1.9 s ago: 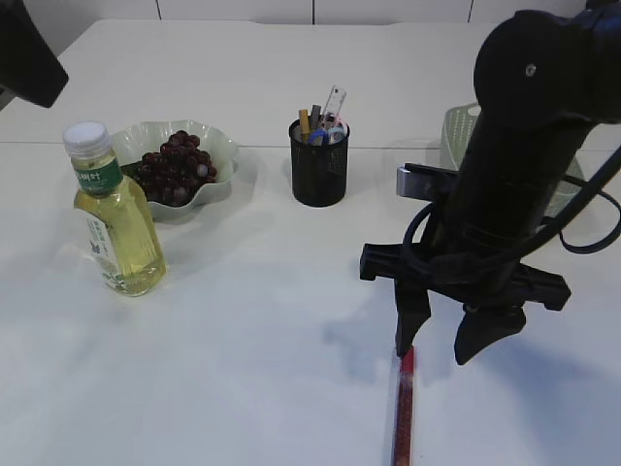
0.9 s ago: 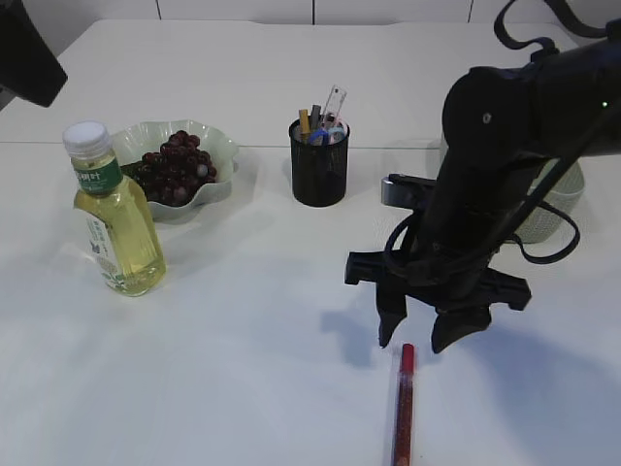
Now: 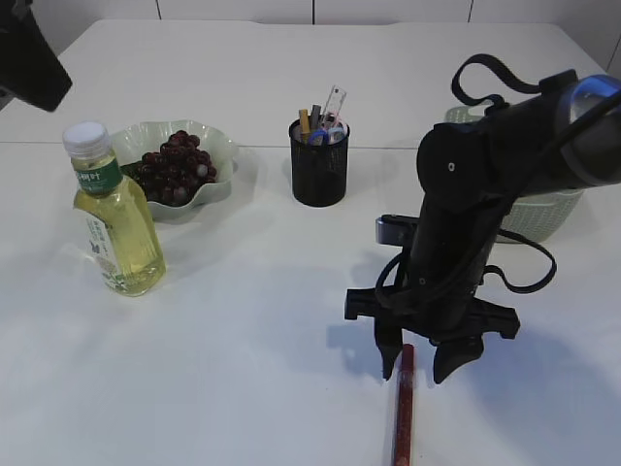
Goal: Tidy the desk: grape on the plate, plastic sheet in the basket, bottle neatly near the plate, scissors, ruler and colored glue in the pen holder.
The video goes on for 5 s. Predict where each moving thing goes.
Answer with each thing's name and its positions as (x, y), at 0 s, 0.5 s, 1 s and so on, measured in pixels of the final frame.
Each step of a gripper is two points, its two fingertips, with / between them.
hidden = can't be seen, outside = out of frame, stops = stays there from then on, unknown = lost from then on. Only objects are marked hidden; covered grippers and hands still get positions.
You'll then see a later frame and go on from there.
robot's left gripper: (12, 76)/(51, 88) (14, 78)/(53, 89) (14, 78)/(53, 89) (13, 77)/(53, 89) (13, 77)/(53, 89) (22, 84)/(61, 96) (21, 83)/(61, 96) (20, 82)/(59, 95) stops
robot's right gripper: (386, 371)/(432, 376) (386, 379)/(431, 384) (386, 382)/(432, 387) (390, 381)/(436, 385) (390, 383)/(435, 387) (388, 387)/(434, 389) (381, 378)/(424, 380) (386, 381)/(424, 383) (387, 383)/(424, 384) (392, 383)/(418, 384) (397, 387)/(416, 388)

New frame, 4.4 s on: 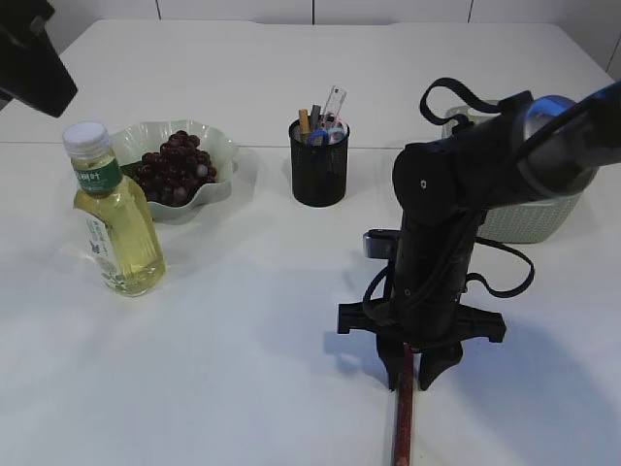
red glitter glue pen: (404, 409) (408, 410) (413, 412) (420, 414) (422, 416) (423, 369) (383, 240) (341, 140) (322, 56) (322, 52) (321, 71)
robot's left gripper: (18, 81)/(57, 93) (17, 80)/(56, 93) (18, 81)/(57, 94) (20, 83)/(59, 96) (19, 82)/(59, 95) (19, 82)/(59, 95) (19, 82)/(59, 95) (9, 74)/(48, 89) (11, 61)/(50, 76) (14, 57)/(53, 73) (24, 51)/(63, 67)
robot's right gripper: (391, 383)/(420, 385) (395, 387)/(418, 388) (399, 389)/(416, 389) (403, 393)/(421, 391) (409, 393)/(422, 391) (409, 358)/(421, 355) (371, 208)/(382, 205) (324, 100)/(335, 97) (318, 19)/(329, 17) (320, 29)/(329, 27) (317, 49)/(326, 47)

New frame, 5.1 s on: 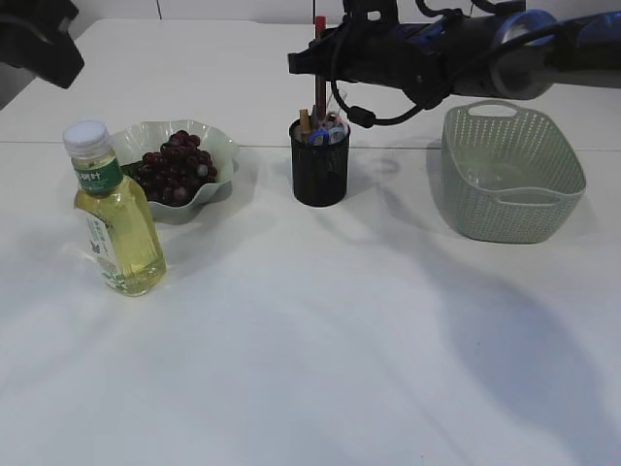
red glitter glue pen: (320, 74) (318, 116) (314, 138) (310, 155) stops
robot's left gripper: (26, 49)/(65, 66) (30, 44)/(69, 60) (33, 41)/(71, 57) (32, 38)/(70, 54) (84, 46)/(123, 54) (156, 23)/(191, 24) (3, 12)/(33, 18) outside outside stops
robot's right gripper: (317, 52)/(326, 50) (315, 70)/(327, 68) (288, 87)/(317, 80) (317, 50)/(350, 44) (417, 95)/(457, 85) (420, 106)/(454, 98) (461, 119)/(515, 105) outside outside stops

